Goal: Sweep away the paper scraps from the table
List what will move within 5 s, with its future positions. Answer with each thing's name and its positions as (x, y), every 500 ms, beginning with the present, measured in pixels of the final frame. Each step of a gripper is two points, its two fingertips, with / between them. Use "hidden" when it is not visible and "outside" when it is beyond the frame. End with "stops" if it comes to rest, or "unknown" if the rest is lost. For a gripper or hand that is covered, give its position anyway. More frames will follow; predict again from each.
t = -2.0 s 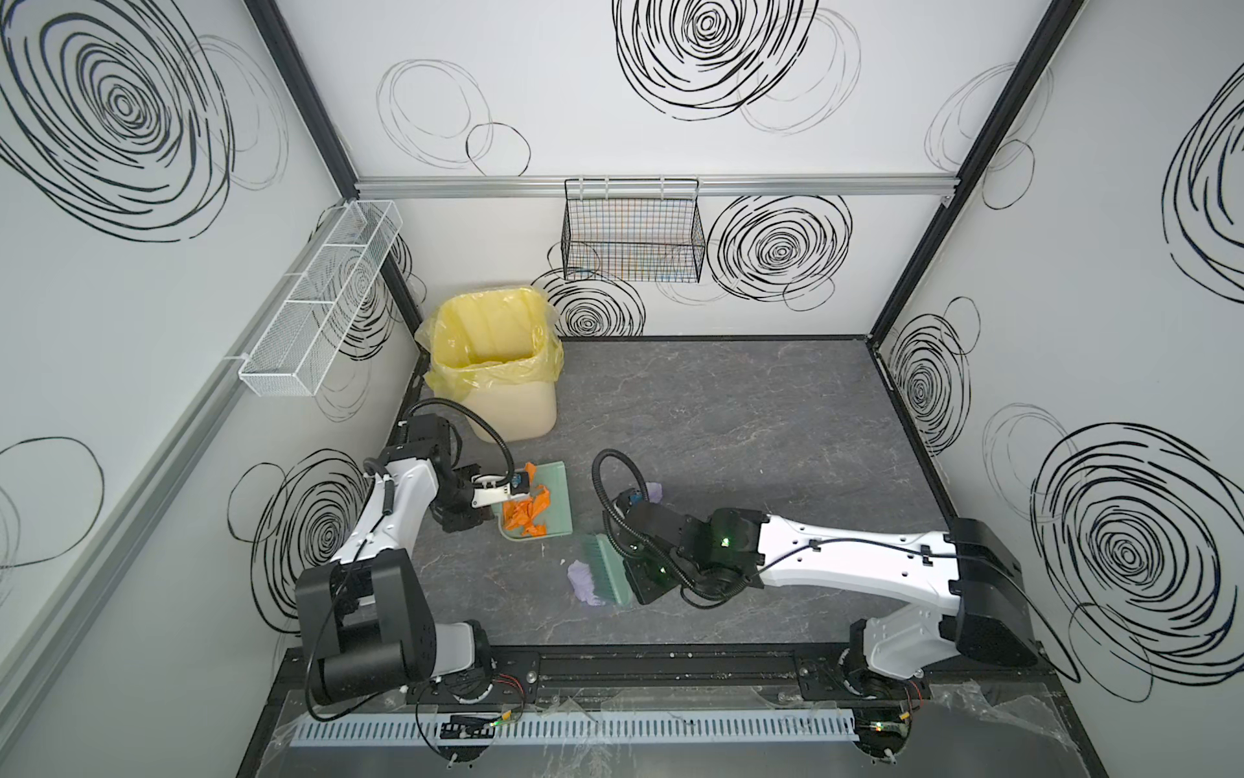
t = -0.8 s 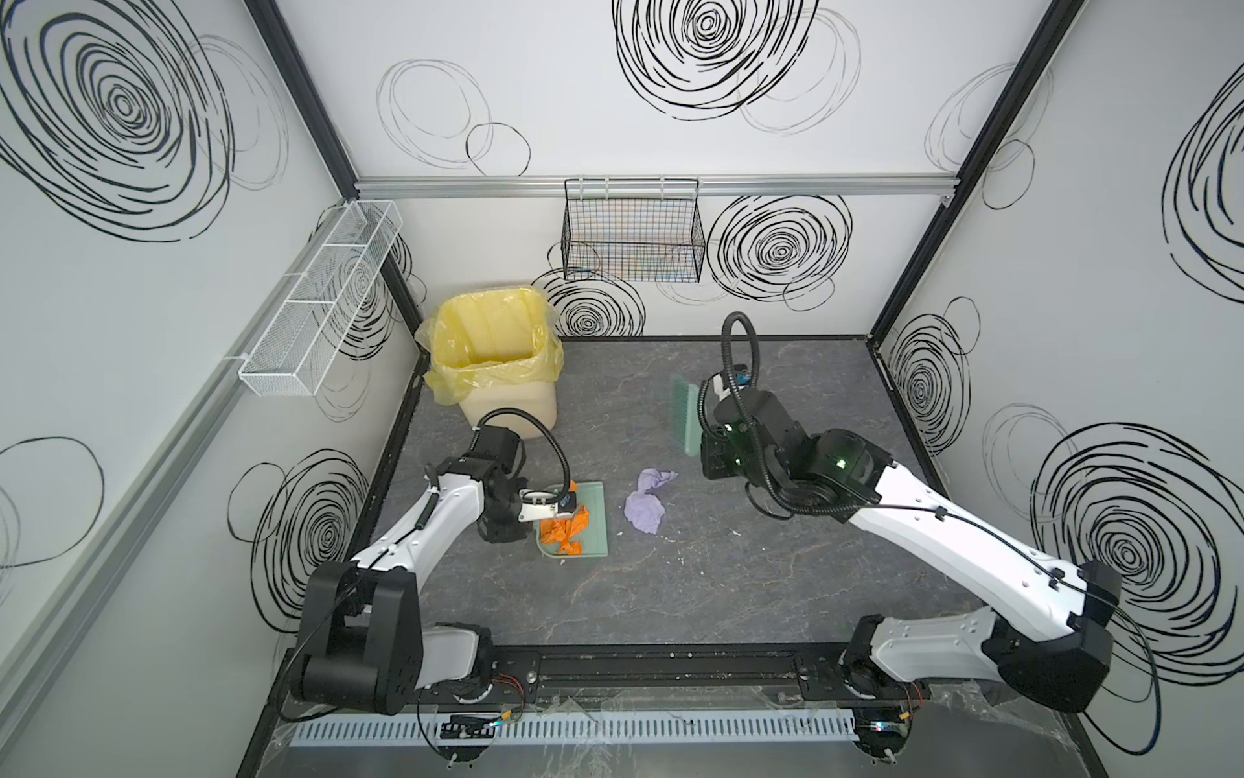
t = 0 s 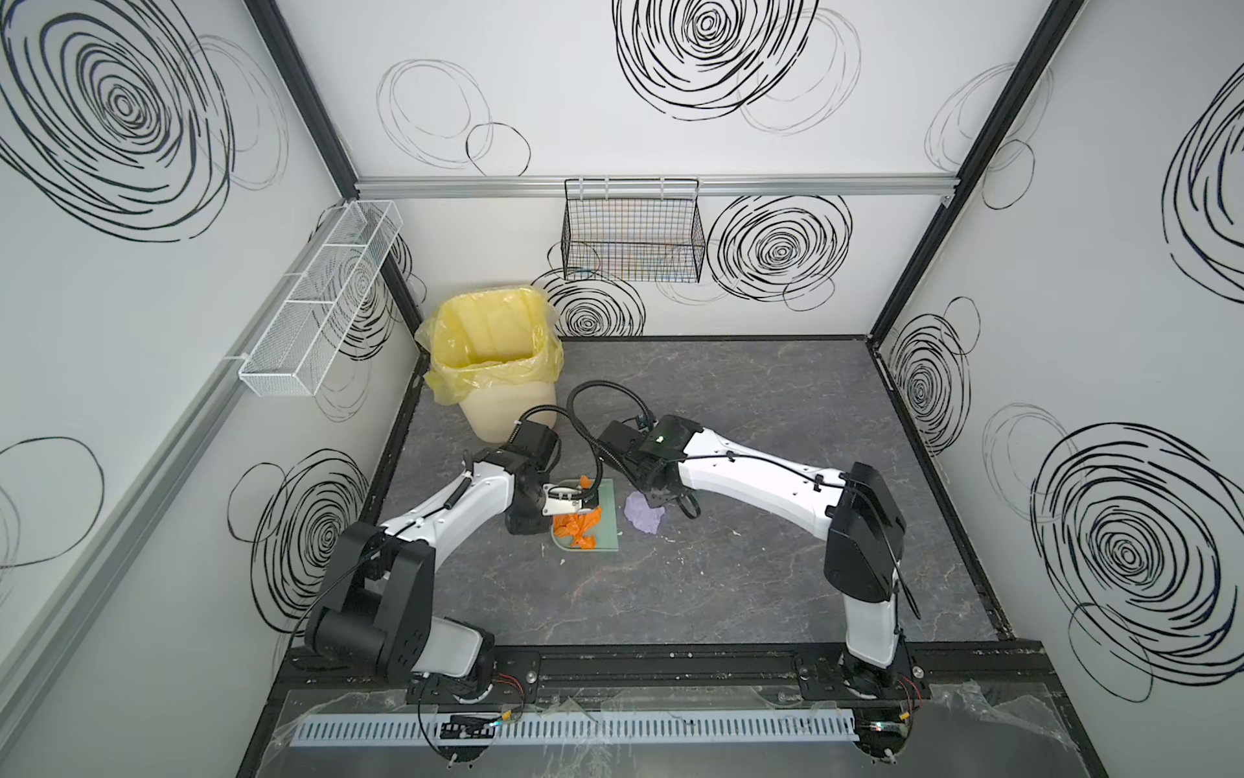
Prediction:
green dustpan: (577, 515) (586, 511) (593, 506) (595, 504) (597, 500) (597, 500) (597, 498) (600, 493) (606, 470) (593, 435) (569, 398)
green hand brush: (634, 459) (643, 478) (641, 488) (655, 471) (698, 440) (671, 456) (652, 465) (670, 460) (728, 466) (743, 479) (743, 485)
orange paper scraps: (575, 521) (582, 520) (589, 517) (593, 513) (593, 510) (593, 510) (593, 508) (596, 503) (602, 480) (587, 441) (561, 404)
large purple paper scrap: (643, 513) (632, 518) (622, 517) (618, 508) (614, 508) (614, 508) (614, 506) (618, 499) (625, 474) (611, 435) (585, 396)
small purple paper scrap: hidden hidden (620, 492) (628, 484) (645, 477) (636, 479) (624, 480) (622, 472) (630, 447) (618, 406) (594, 367)
robot's left gripper: (543, 510)/(543, 522) (550, 511)/(550, 523) (558, 504)/(558, 516) (562, 502)/(562, 513) (563, 497)/(564, 508) (563, 498)/(564, 509) (563, 497)/(564, 509) (565, 495)/(566, 507) (572, 475)/(574, 486) (558, 439)/(560, 451) (528, 404)/(531, 416)
robot's right gripper: (678, 480)/(681, 479) (658, 494)/(661, 493) (644, 497)/(647, 496) (662, 478)/(665, 477) (699, 445)/(702, 444) (675, 471)/(678, 470) (654, 477)/(657, 476) (674, 469)/(677, 469) (737, 481)/(741, 481) (751, 494)/(755, 494) (750, 499)/(754, 499)

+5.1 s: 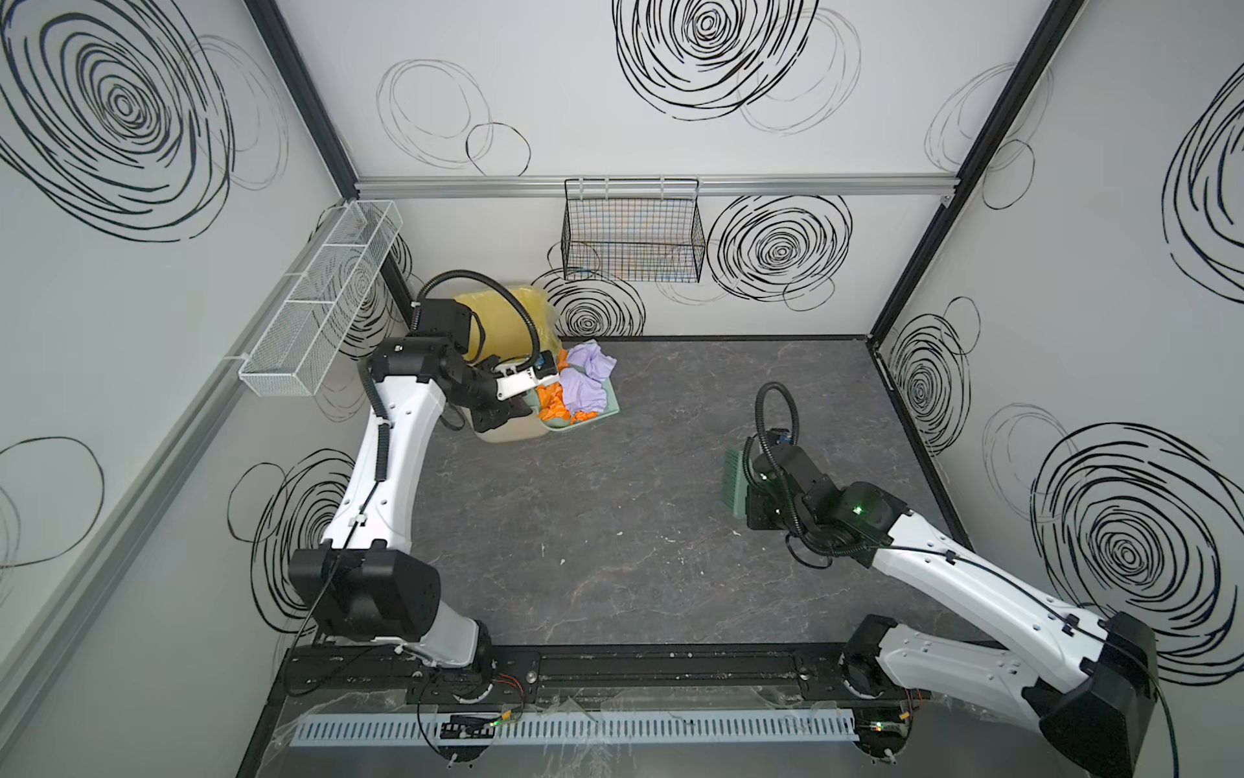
green dustpan: (566, 393) (537, 362) (484, 327) (480, 323) (469, 309) (463, 284) (528, 302) (589, 459) (607, 497) stops
green hand brush: (743, 486) (741, 494) (741, 496) (743, 499) (744, 500) (744, 496) (743, 480) (749, 462) (766, 436) (761, 436) (753, 443)
orange paper scraps: (558, 399) (531, 370) (476, 335) (480, 337) (493, 337) hidden hidden hidden hidden hidden hidden
large purple paper scrap: (581, 391) (554, 362) (500, 325) (507, 340) hidden hidden hidden hidden hidden hidden hidden
small purple paper scrap: (591, 362) (566, 336) (507, 301) (516, 325) hidden hidden hidden hidden hidden hidden hidden
robot's left gripper: (526, 400)/(529, 412) (499, 372)/(503, 384) (445, 334)/(449, 345) (438, 313)/(439, 325) (427, 290)/(425, 303) (417, 260)/(413, 274) (469, 274)/(468, 291) (554, 479)/(555, 493) (576, 500)/(578, 511) (572, 494)/(575, 505) (573, 482)/(580, 510)
robot's right gripper: (750, 499)/(753, 499) (748, 505)/(751, 505) (748, 508)/(751, 508) (750, 513)/(753, 513) (751, 512)/(754, 512) (750, 510)/(753, 511) (752, 495)/(755, 496) (755, 480)/(758, 481) (769, 457)/(772, 458) stops

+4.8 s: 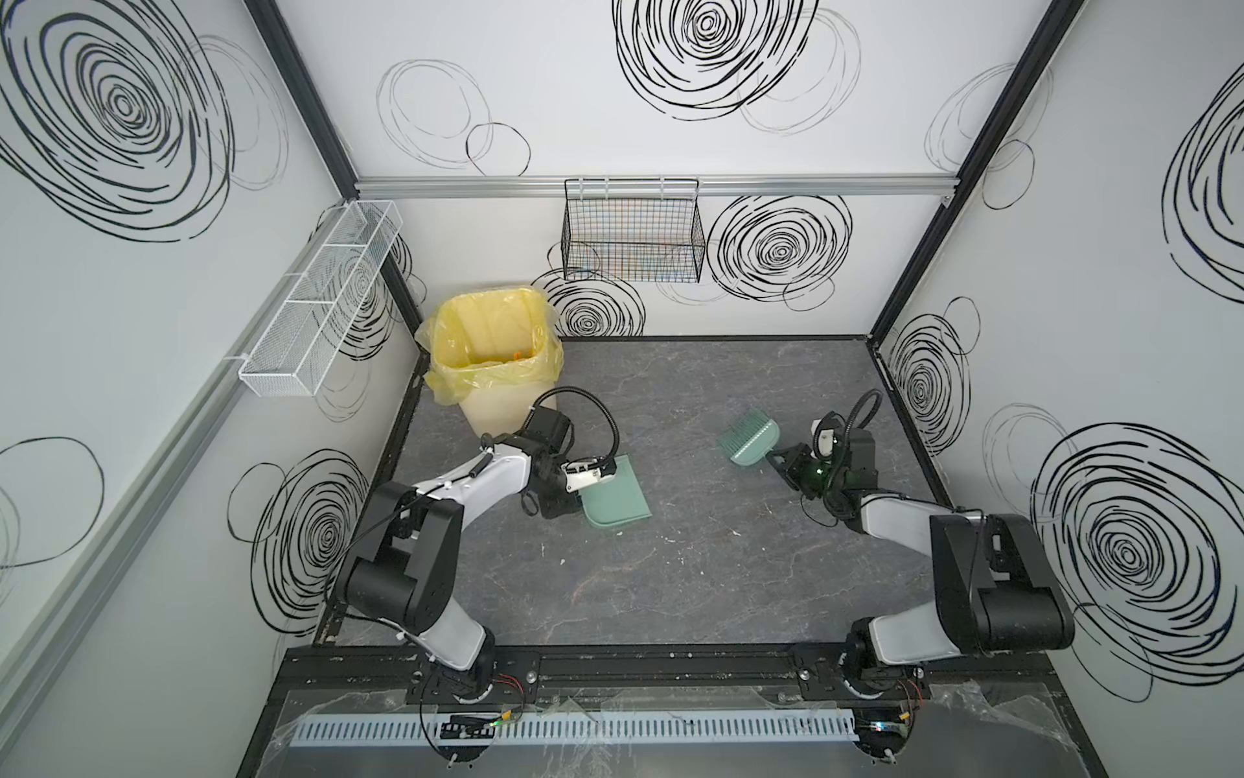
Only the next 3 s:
robot's left gripper: (572, 489)/(578, 510) (574, 464)/(584, 502) (534, 429)/(559, 470) (505, 458)/(547, 474) (503, 452)/(547, 461) (496, 437)/(541, 444) (497, 438)/(541, 445)
robot's right gripper: (767, 455)/(769, 457) (763, 461)/(774, 473) (780, 478)/(803, 494) (828, 431)/(872, 451) (834, 456)/(884, 474) (829, 436)/(877, 451) (827, 438)/(876, 453)

